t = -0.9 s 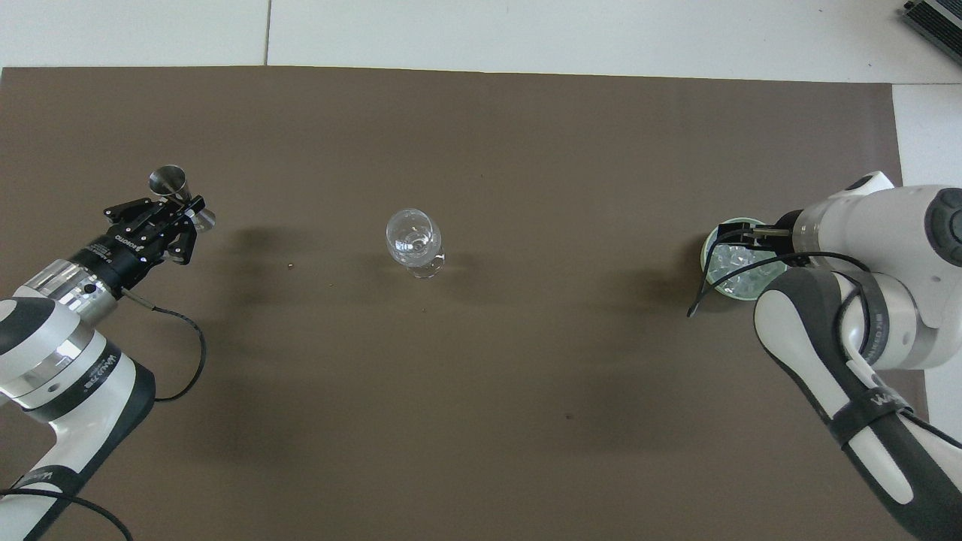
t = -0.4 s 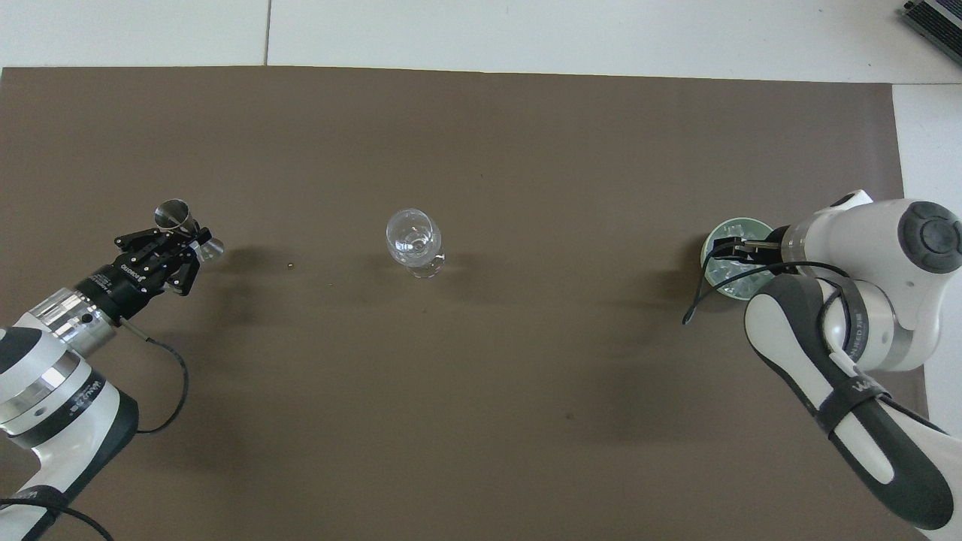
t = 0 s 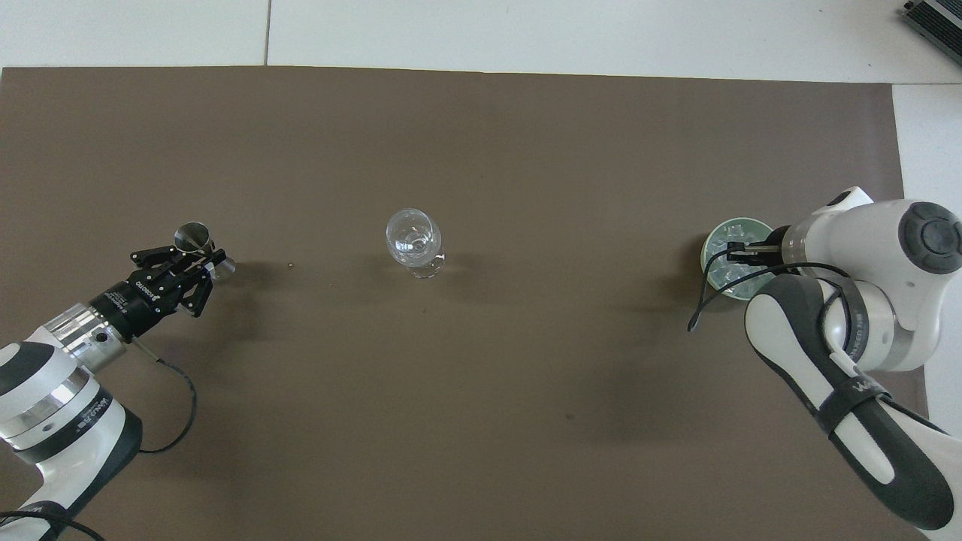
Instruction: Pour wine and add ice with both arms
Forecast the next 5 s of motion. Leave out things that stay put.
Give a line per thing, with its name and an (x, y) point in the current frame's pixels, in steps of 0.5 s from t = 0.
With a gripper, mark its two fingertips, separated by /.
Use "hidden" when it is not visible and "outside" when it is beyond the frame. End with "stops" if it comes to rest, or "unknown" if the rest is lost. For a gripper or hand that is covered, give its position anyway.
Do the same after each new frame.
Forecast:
steel jigger: (204, 249) (200, 259) (198, 264) (205, 264) (210, 265) (205, 271) stops
robot's left gripper: (210, 241)/(219, 248) (196, 252)/(205, 260) (203, 253)/(211, 260) (210, 252)/(219, 259) (215, 254)/(224, 261) (198, 248)/(229, 274) (190, 252)/(227, 290) (156, 258)/(187, 304) (113, 232)/(139, 289) (86, 214)/(96, 278) (68, 208)/(53, 271)
robot's right gripper: (763, 256)/(746, 254) (754, 222)/(740, 222) (634, 212)/(619, 213) (500, 224)/(485, 222) (439, 213)/(425, 210) (437, 223)/(423, 220) (436, 224)/(422, 221) (440, 224)/(417, 220) (491, 218)/(464, 211) (675, 279)/(611, 266) (826, 278)/(736, 271)

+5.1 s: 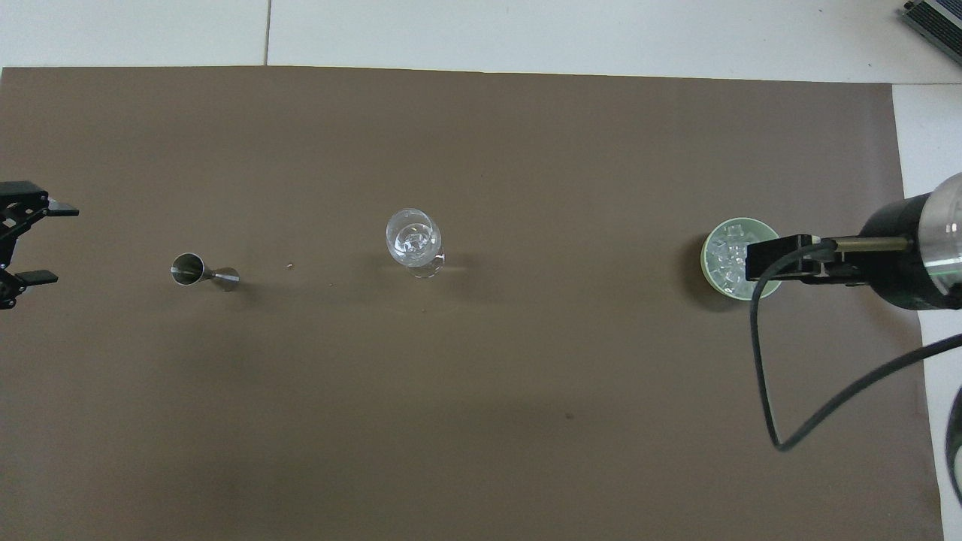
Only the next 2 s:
robot's left gripper: (67, 209)/(49, 271) (65, 223)/(22, 273) (87, 230)/(25, 268) (80, 259)/outside (99, 269)/(12, 279)
robot's right gripper: (840, 274)/(749, 268) (867, 262)/(777, 258) (872, 261)/(782, 258) (930, 260)/(837, 258) (931, 263)/(839, 261)

